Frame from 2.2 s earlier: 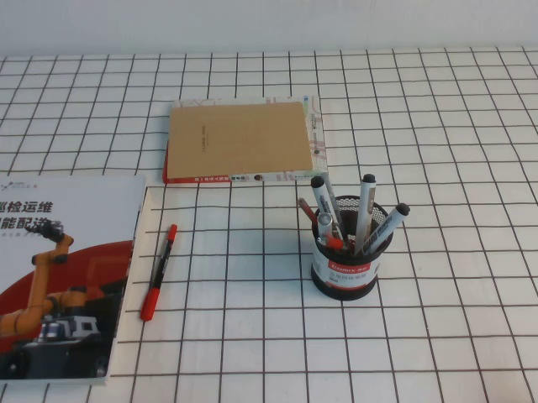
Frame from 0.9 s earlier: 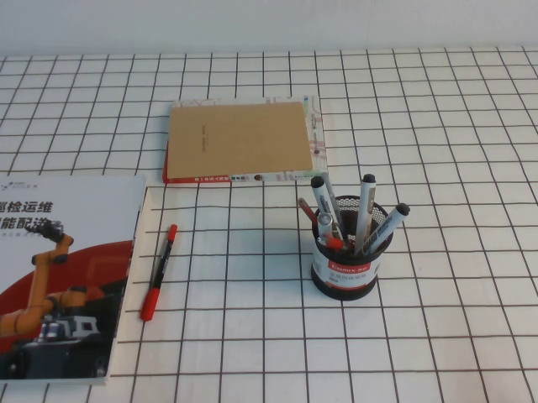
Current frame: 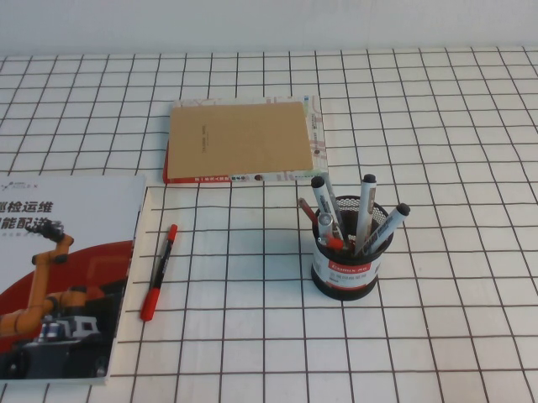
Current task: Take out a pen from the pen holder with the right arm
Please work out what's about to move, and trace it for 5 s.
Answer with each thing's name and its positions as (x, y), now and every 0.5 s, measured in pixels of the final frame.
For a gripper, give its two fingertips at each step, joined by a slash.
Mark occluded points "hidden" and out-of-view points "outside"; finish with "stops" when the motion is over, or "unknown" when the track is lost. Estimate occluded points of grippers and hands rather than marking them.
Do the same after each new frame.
white marker with black cap: (372, 243) (372, 243) (372, 243) (372, 243) (372, 243) (372, 243) (372, 243) (372, 243) (377, 234) (381, 225) (403, 207)
black robot gripper: outside outside (463, 254)/(467, 241) (449, 210)/(473, 207) (422, 224)/(458, 221) (392, 230)/(427, 226) (380, 212)/(414, 212) (376, 207)/(403, 207) (386, 193)/(410, 194) (396, 180)/(418, 180) (421, 157)/(443, 157)

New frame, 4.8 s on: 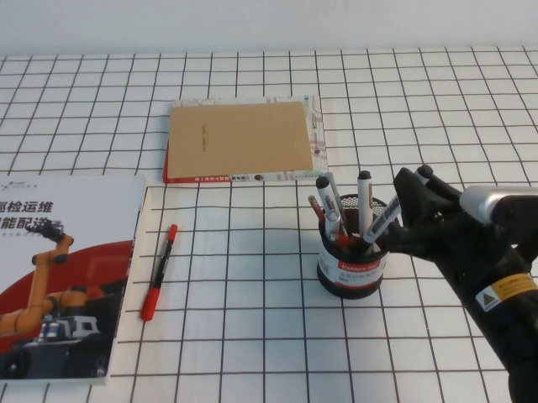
white marker with black cap: (384, 220) (431, 188) (430, 230) (299, 290) (212, 264) (174, 258) (176, 262) (186, 279) stops
black robot gripper: (403, 171)/(423, 172) (449, 135)/(472, 135) (431, 170)/(458, 165) (272, 223)/(290, 216) (196, 208)/(202, 194) (166, 211)/(167, 194) (167, 216)/(169, 199) (166, 212)/(168, 189) (197, 124)/(224, 86) (314, 216)/(336, 190) (431, 307)/(448, 294)

